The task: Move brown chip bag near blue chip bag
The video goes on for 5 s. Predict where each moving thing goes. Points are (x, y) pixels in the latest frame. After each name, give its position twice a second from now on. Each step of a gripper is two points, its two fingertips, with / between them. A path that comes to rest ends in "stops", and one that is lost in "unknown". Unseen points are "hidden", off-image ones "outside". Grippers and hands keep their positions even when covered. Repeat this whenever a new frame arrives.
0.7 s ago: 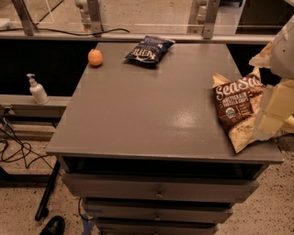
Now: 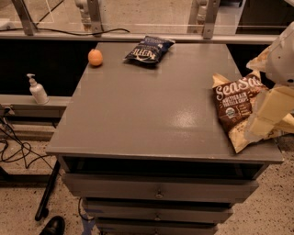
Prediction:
brown chip bag: (245, 109) (245, 109) (245, 109) (245, 109) (244, 111) (245, 111) (249, 106) (252, 103) (250, 99) (243, 91) (227, 78)
robot gripper: (247, 66)/(247, 138) (245, 73)/(238, 141) (243, 85)/(237, 146) (241, 98)/(240, 153) (237, 112)/(240, 143) (235, 119)/(239, 128) (235, 114)/(239, 121) (236, 111)/(239, 117) (233, 106)/(237, 112) (225, 94)/(229, 100) (209, 76)/(213, 82)

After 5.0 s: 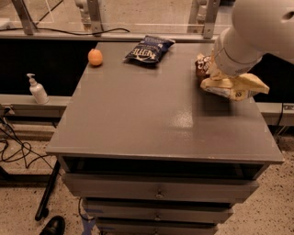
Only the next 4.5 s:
brown chip bag: (227, 78) (220, 69) (214, 61) (204, 54) (192, 53) (185, 54) (185, 55) (185, 59) (185, 62) (185, 62)
robot gripper: (209, 76)/(213, 82) (205, 67)/(209, 74) (201, 59)/(205, 65) (193, 51)/(197, 59) (182, 50)/(186, 58) (176, 51)/(180, 58) (177, 52)/(181, 60) (176, 42)/(194, 71) (175, 33)/(206, 82) (191, 26)/(215, 80)

